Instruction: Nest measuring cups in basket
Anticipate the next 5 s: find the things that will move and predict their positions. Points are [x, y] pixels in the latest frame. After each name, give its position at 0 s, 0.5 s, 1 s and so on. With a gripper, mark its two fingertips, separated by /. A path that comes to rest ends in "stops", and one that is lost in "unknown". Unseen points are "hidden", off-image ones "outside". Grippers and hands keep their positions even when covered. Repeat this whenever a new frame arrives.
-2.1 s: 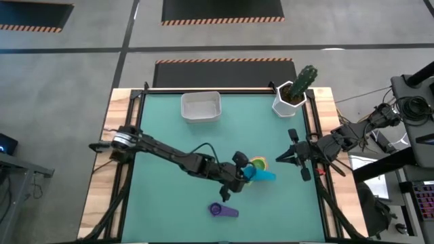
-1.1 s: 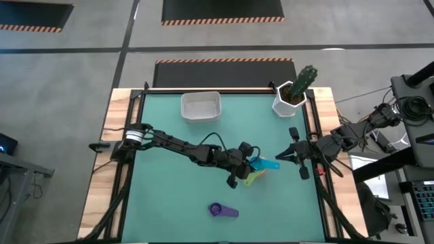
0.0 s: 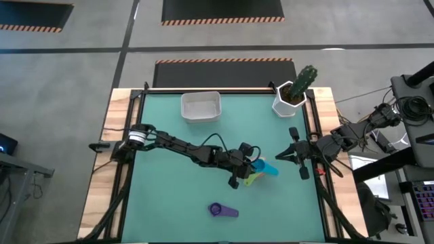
robot's left gripper: [256, 169]/[255, 172] [256, 167]/[255, 170] [249, 167]/[248, 171] [236, 171]/[235, 175] [222, 168]/[222, 172] [223, 169]/[223, 172] [224, 169]/[223, 172] [227, 169]/[227, 173] [218, 188]/[218, 192] [209, 181]/[208, 185] [209, 175]/[209, 179]
robot's right gripper: [276, 158]/[276, 158] [276, 158]/[276, 158] [276, 157]/[276, 157] [275, 155]/[275, 155] [281, 153]/[281, 153] [278, 158]/[278, 158] [270, 174]/[270, 174] [262, 177]/[262, 177] [265, 182]/[265, 182] [262, 182]/[262, 182] [259, 183]/[259, 183]

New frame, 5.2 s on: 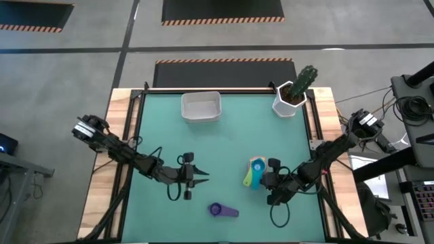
purple measuring cup: [222, 211] [222, 211] [222, 211] [222, 211] [222, 211] [222, 211] [222, 212] [221, 213] [228, 201] [245, 176] [252, 170]
robot's left gripper: [209, 175]/[209, 179] [209, 174]/[209, 177] [209, 173]/[209, 177] [213, 178]/[213, 182] [210, 198]/[210, 202] [212, 199]/[213, 208] [212, 202]/[213, 207] [216, 199]/[216, 199] [229, 184]/[229, 184] [245, 158]/[245, 158] [251, 156]/[251, 156]
robot's right gripper: [258, 182]/[258, 182] [255, 182]/[255, 182] [255, 181]/[255, 181] [258, 184]/[258, 184] [263, 177]/[263, 177] [260, 180]/[260, 180] [259, 179]/[259, 179] [260, 179]/[260, 179] [262, 177]/[262, 177] [266, 176]/[266, 176] [269, 175]/[269, 175]

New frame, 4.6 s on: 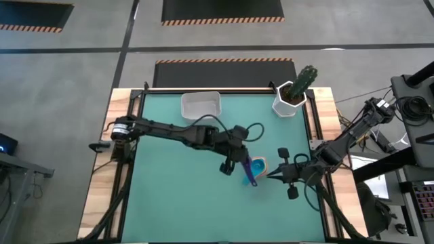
purple measuring cup: [248, 171] [253, 171] [258, 172] [259, 172] [262, 171] [262, 171] [262, 171] [262, 172] [259, 173] stops
robot's left gripper: [248, 156]/[248, 156] [253, 156]/[253, 156] [256, 159]/[256, 159] [257, 158]/[256, 160] [256, 156]/[254, 160] [241, 170]/[240, 171] [232, 168]/[231, 169] [232, 168]/[232, 170] [231, 168]/[230, 170] [236, 173]/[236, 175] [241, 176]/[241, 178]
robot's right gripper: [267, 176]/[267, 176] [269, 175]/[269, 175] [269, 176]/[269, 176] [269, 176]/[269, 176] [269, 176]/[269, 176] [272, 170]/[272, 170] [278, 170]/[278, 170] [269, 184]/[269, 184] [267, 183]/[267, 183] [265, 182]/[265, 182] [257, 182]/[257, 182]

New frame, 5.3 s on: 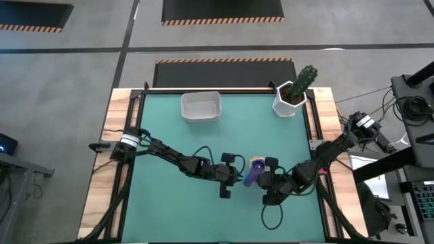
purple measuring cup: [255, 172] [255, 172] [255, 172] [255, 172] [255, 172] [255, 172] [255, 172] [255, 172] [253, 169] [253, 169] [250, 164]
robot's left gripper: [242, 177]/[242, 179] [243, 179]/[243, 181] [243, 179]/[242, 181] [238, 180]/[237, 182] [236, 178]/[236, 180] [241, 177]/[240, 179] [241, 173]/[240, 175] [240, 172]/[240, 174] [240, 172]/[240, 174] [240, 172]/[240, 174] [235, 167]/[234, 169]
robot's right gripper: [256, 180]/[256, 180] [256, 180]/[256, 180] [257, 180]/[257, 180] [264, 181]/[264, 181] [265, 179]/[265, 179] [266, 180]/[266, 178] [263, 182]/[261, 171] [261, 177]/[259, 167] [259, 175]/[259, 170] [259, 175]/[259, 172] [258, 171]/[257, 169]

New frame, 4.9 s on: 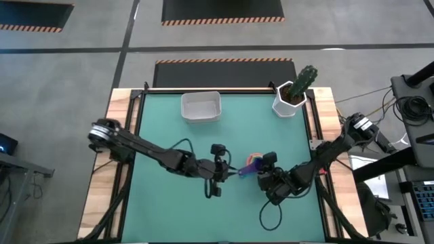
blue measuring cup: [253, 167] [233, 146] [212, 117] [200, 106] stops
purple measuring cup: [252, 167] [233, 145] [211, 116] [199, 104] [198, 103] [199, 105] stops
green measuring cup: [254, 167] [234, 145] [213, 118] [201, 107] [200, 106] [200, 107] stops
orange measuring cup: [254, 165] [235, 144] [214, 118] [202, 108] stops
robot's left gripper: [237, 170]/[237, 172] [214, 149]/[215, 151] [184, 130]/[185, 132] [174, 130]/[176, 132] [174, 130]/[175, 131] [174, 130]/[175, 131] [174, 130]/[175, 131] [174, 130]/[175, 131] [179, 138]/[181, 140] [179, 151]/[179, 153] [171, 147]/[171, 149]
robot's right gripper: [258, 172]/[258, 170] [240, 151]/[240, 148] [218, 122]/[219, 119] [206, 108]/[206, 105] [205, 109]/[205, 107] [206, 110]/[207, 108] [206, 111]/[206, 106] [209, 111]/[209, 106] [216, 115]/[216, 112] [224, 134]/[224, 134] [244, 137]/[244, 137]

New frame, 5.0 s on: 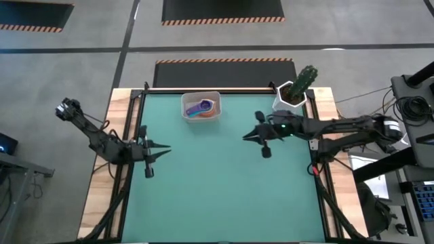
robot's left gripper: [171, 147]/[171, 149] [166, 144]/[166, 146] [162, 140]/[162, 142] [161, 140]/[162, 142] [163, 143]/[163, 145] [162, 135]/[162, 137] stops
robot's right gripper: [242, 137]/[242, 137] [259, 138]/[259, 138] [270, 137]/[270, 137] [276, 137]/[276, 136] [277, 138]/[277, 138] [275, 143]/[275, 142] stops

